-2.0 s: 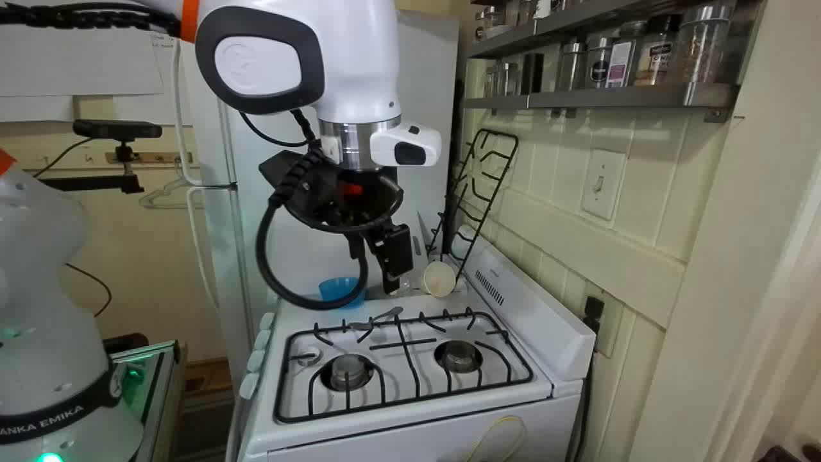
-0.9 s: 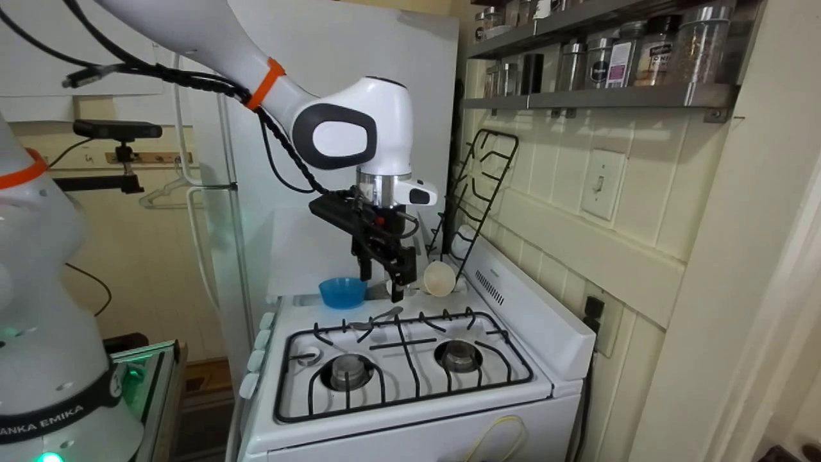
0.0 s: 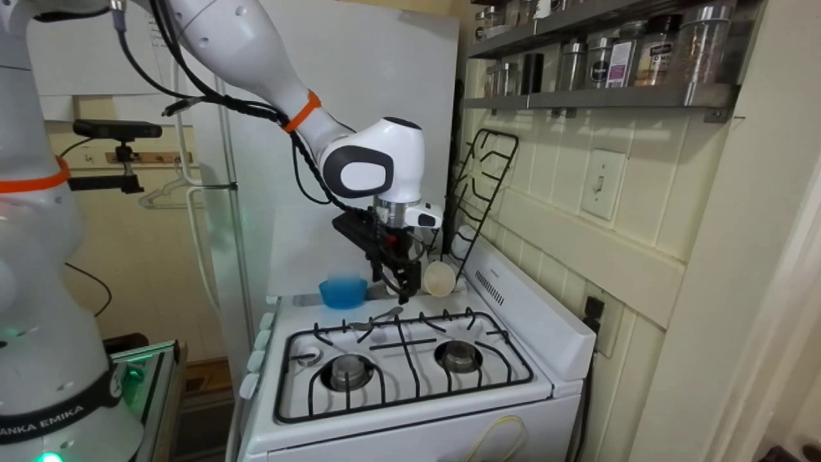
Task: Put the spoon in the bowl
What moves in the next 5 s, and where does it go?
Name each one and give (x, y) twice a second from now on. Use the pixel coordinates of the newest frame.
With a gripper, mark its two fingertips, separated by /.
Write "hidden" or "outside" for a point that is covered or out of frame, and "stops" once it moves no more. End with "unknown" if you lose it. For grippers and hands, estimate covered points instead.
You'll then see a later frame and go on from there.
gripper: (403, 303)/(378, 283) (403, 310)/(380, 289) (398, 310)/(378, 288) (380, 323)/(364, 299) (382, 326)/(369, 302) (384, 324)/(378, 314) (386, 319)/(384, 316) (391, 297)/(389, 295) (393, 296)/(384, 288) (402, 312)/(385, 290) (398, 310)/(388, 286)

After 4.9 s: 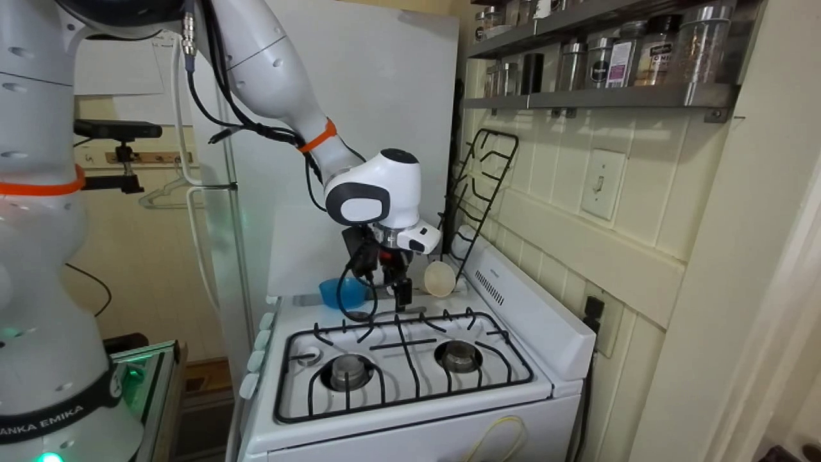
metal spoon: (382, 313) (382, 313) (382, 313) (382, 313) (383, 313) (383, 313) (385, 313) (388, 303) (385, 284) (381, 264) (375, 265)
gripper: (400, 311)/(388, 286) (386, 309)/(384, 284) (395, 314)/(391, 289) (386, 313)/(382, 289) (387, 317)/(385, 301) (390, 320)/(388, 307) (392, 316)/(391, 314) (394, 306)/(393, 304) (405, 283)/(404, 281) (389, 261)/(388, 259) (376, 257)/(374, 256)

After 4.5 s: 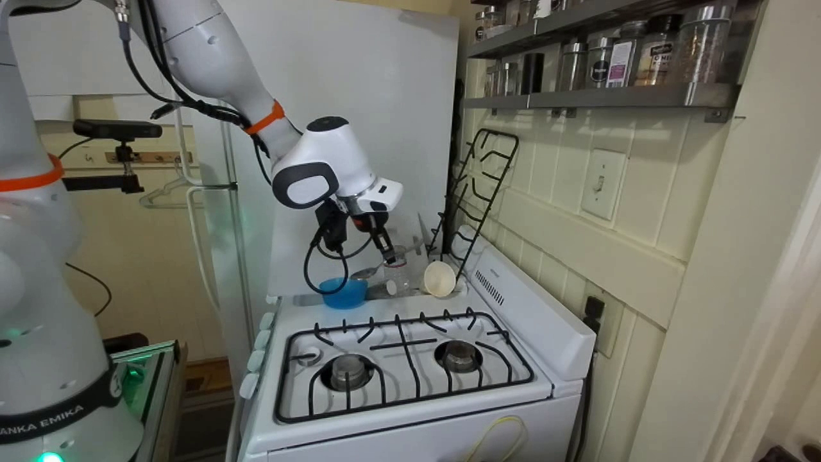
metal spoon: (381, 264) (375, 265) (369, 265) (366, 267) (366, 270) (361, 283) (364, 288) stops
metal shaker: (378, 291) (382, 297) (386, 303) stops
white cutting board: (344, 252) (345, 261) (346, 270) stops
gripper: (391, 262)/(390, 260) (376, 257)/(374, 255) (371, 266)/(369, 264) (373, 267)/(371, 265) (375, 268)/(372, 266) (361, 286)/(359, 284) (362, 294)/(349, 282) (370, 296)/(353, 276) (359, 321)/(347, 296) (354, 311)/(340, 288) (362, 315)/(349, 294)

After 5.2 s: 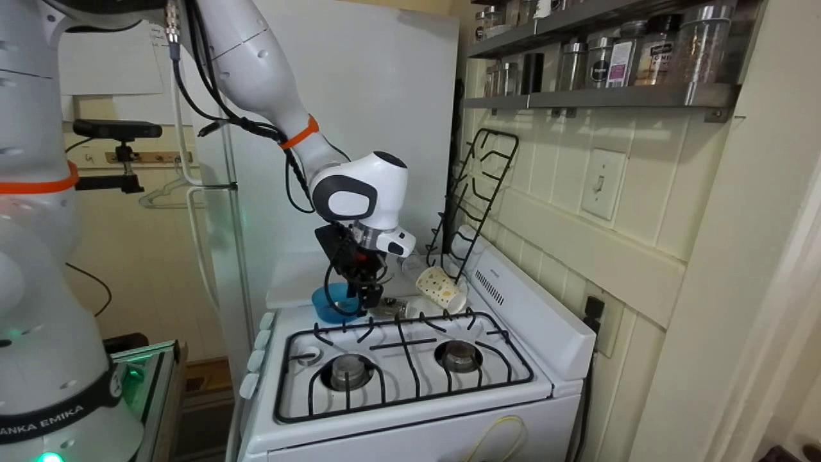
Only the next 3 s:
metal spoon: (366, 290) (374, 288) (383, 286) (392, 285) (398, 286) stops
blue bowl: (337, 304) (344, 295) (351, 287) (358, 278) (366, 271) stops
gripper: (361, 316)/(351, 299) (359, 311)/(357, 308) (364, 305)/(363, 303) (375, 288)/(373, 287) (382, 279)/(380, 279) (392, 275)/(391, 275) (396, 281)/(378, 276)

